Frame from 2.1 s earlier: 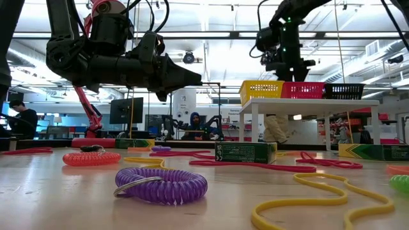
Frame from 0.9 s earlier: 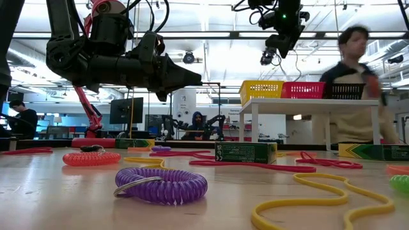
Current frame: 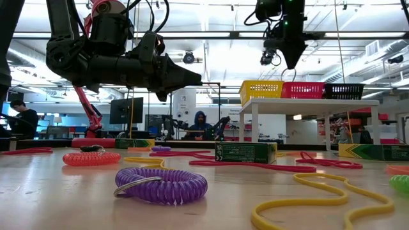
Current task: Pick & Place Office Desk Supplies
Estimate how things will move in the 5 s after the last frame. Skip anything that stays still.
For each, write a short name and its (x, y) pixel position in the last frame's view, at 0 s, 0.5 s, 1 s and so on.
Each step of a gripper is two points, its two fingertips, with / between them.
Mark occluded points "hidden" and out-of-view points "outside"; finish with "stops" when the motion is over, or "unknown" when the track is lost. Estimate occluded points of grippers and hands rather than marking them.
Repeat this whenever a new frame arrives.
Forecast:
yellow rubber band: (149, 164) (149, 164) (149, 164) (149, 164) (149, 164) (149, 164) (149, 164) (149, 164) (149, 164) (149, 164) (159, 156)
robot's left gripper: (201, 78)/(201, 78) (201, 78)/(201, 78) (201, 79)/(201, 78) (201, 79)/(201, 78) (201, 74)/(201, 74) (212, 79)/(211, 79) (195, 116)/(195, 113) (158, 124)/(157, 122) (156, 134)/(152, 130) (158, 152)/(152, 150) (160, 159)/(154, 159)
robot's right gripper: (290, 69)/(292, 69) (298, 85)/(305, 82) (298, 74)/(306, 68) (275, 60)/(275, 61) (269, 70)/(269, 70) (278, 72)/(278, 72) (288, 67)/(287, 67) stops

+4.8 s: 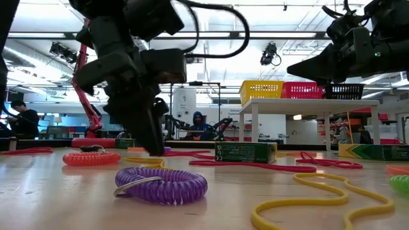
yellow rubber band: (149, 164) (174, 145) (200, 126) (226, 99) (255, 100) (263, 97) (265, 105) (270, 112) (271, 97) (271, 49) (287, 72)
robot's left gripper: (161, 154)/(155, 153) (155, 159)/(151, 159) (173, 106)/(173, 106) (228, 58)/(228, 58) (252, 61)/(252, 61) (258, 52)/(258, 51) (248, 54)/(251, 51) (209, 74)/(211, 69) (172, 73)/(172, 68) (183, 70)/(184, 67) (183, 80)/(183, 80)
robot's right gripper: (288, 69)/(288, 69) (288, 70)/(288, 70) (288, 70)/(288, 70) (290, 60)/(289, 62) (279, 60)/(272, 69) (248, 64)/(246, 73) (246, 67)/(246, 68) (247, 73)/(247, 73) (237, 69)/(237, 69) (246, 21)/(246, 21) (280, 55)/(280, 55)

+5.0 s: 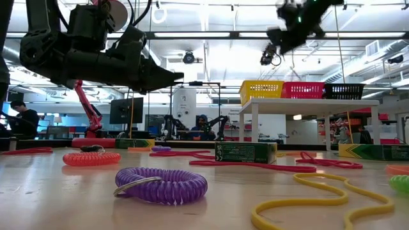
Crayola crayon box: (245, 153) (245, 153) (245, 153) (245, 153) (245, 153) (245, 153) (245, 153) (245, 153) (244, 152) (247, 145) (255, 130)
robot's left gripper: (183, 80)/(183, 80) (184, 79)/(184, 79) (184, 78)/(184, 78) (183, 83)/(183, 83) (181, 85)/(181, 84) (194, 102)/(193, 101) (208, 124)/(209, 124) (206, 129)/(206, 128) (206, 129)/(206, 128) (205, 127)/(206, 127) (207, 124)/(207, 118)
robot's right gripper: (280, 55)/(280, 55) (283, 80)/(287, 80) (284, 77)/(295, 78) (263, 47)/(263, 47) (267, 65)/(268, 65) (289, 105)/(289, 107) (292, 143)/(291, 142) (277, 155)/(273, 146) (268, 148)/(268, 146) (267, 130)/(267, 130) (263, 93)/(263, 93)

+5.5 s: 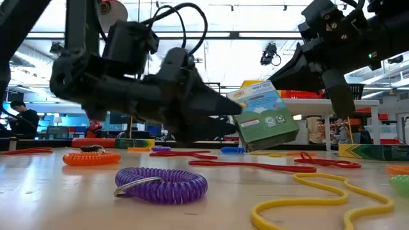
Crayola crayon box: (263, 116) (260, 107) (236, 107) (219, 103) (229, 97) (232, 97) (233, 97) (231, 95) (221, 98) (208, 129) (209, 129)
robot's left gripper: (236, 130)/(241, 111) (252, 114)/(256, 105) (240, 117)/(246, 115) (209, 104)/(214, 113) (216, 94)/(219, 104) (217, 94)/(220, 104) (218, 94)/(221, 104) (218, 90)/(223, 106) (209, 81)/(217, 105) (173, 97)/(179, 109) (179, 133)/(181, 136)
robot's right gripper: (265, 84)/(265, 84) (264, 80)/(264, 79) (276, 42)/(284, 40) (255, 20)/(260, 40) (245, 58)/(258, 90) (237, 73)/(250, 101) (223, 74)/(233, 97) (225, 80)/(233, 95) (228, 62)/(235, 77) (241, 85)/(247, 94) (236, 79)/(245, 89)

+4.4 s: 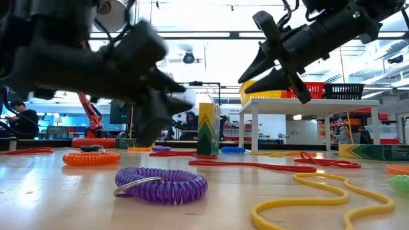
Crayola crayon box: (208, 129) (209, 129) (209, 129) (208, 129) (212, 130) (224, 128) (261, 127) (287, 127) (289, 125) (287, 109) (286, 93)
robot's left gripper: (183, 91)/(189, 106) (178, 132)/(180, 135) (181, 128)/(183, 130) (179, 132)/(181, 135) (179, 133)/(180, 137) (180, 131)/(181, 135) (177, 129)/(177, 132) (197, 110)/(197, 110) stops
robot's right gripper: (239, 82)/(245, 91) (236, 75)/(244, 84) (217, 79)/(237, 100) (196, 100)/(219, 117) (202, 113)/(220, 123) (221, 117)/(231, 120) (267, 105)/(266, 106) (293, 115)/(289, 116) (287, 92)/(283, 97) (287, 113)/(283, 113) (282, 76)/(278, 78)

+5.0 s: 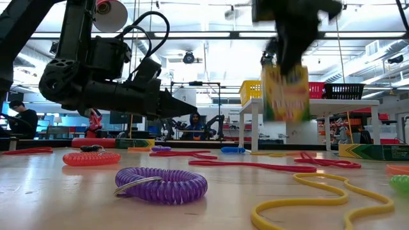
Crayola crayon box: (286, 93) (277, 89) (268, 85) (259, 82) (257, 85) (255, 87) stops
robot's left gripper: (196, 110)/(196, 110) (196, 110)/(196, 110) (196, 111)/(196, 111) (196, 111)/(196, 111) (196, 111)/(196, 111) (196, 111)/(196, 111) (196, 111)/(196, 111) (196, 111)/(196, 111) (212, 102)/(212, 102) (199, 96)/(199, 96) (163, 126)/(167, 126)
robot's right gripper: (282, 76)/(278, 78) (261, 27)/(260, 28) (255, 67)/(254, 67) (257, 78)/(256, 78) (256, 82)/(255, 82) (254, 81)/(253, 81) (252, 81)/(250, 80) (253, 67)/(252, 63) (262, 54)/(262, 54) (264, 43)/(264, 43) (273, 53)/(273, 53)

